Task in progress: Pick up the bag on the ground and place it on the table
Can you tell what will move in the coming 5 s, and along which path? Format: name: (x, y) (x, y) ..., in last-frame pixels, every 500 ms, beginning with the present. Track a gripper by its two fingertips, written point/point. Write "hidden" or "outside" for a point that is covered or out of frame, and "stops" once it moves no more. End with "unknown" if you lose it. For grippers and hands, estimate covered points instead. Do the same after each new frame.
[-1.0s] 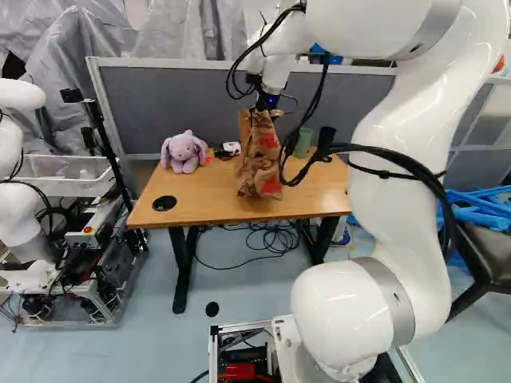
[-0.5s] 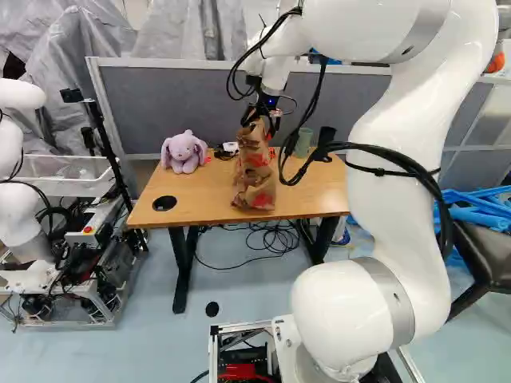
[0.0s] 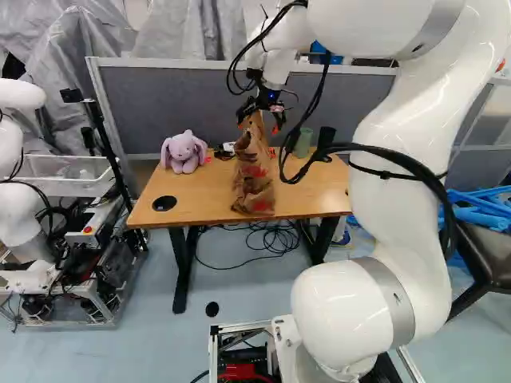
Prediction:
brown paper bag with red print: (253, 168) (253, 167) (253, 166) (253, 165) (252, 165) (251, 158) (249, 148) (247, 140) (247, 135) stops
robot's right gripper: (242, 131)/(272, 135) (242, 122)/(273, 127) (243, 113)/(274, 118) (243, 103)/(275, 109) (243, 102)/(275, 108) (243, 102)/(275, 108) (243, 102)/(275, 108) (243, 102)/(275, 108) (243, 102)/(275, 108) (243, 103)/(275, 109) (245, 108)/(277, 113)

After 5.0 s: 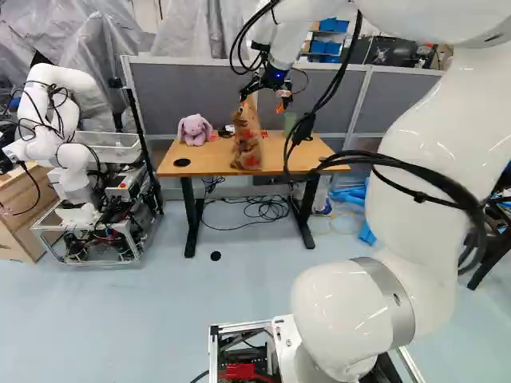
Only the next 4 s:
robot's right gripper: (245, 108)/(277, 113) (248, 115)/(280, 120) (253, 126)/(284, 129) (257, 139)/(288, 141) (261, 152)/(293, 152) (263, 162)/(296, 162) (264, 169)/(298, 168) (265, 173)/(300, 172) (265, 173)/(300, 172)

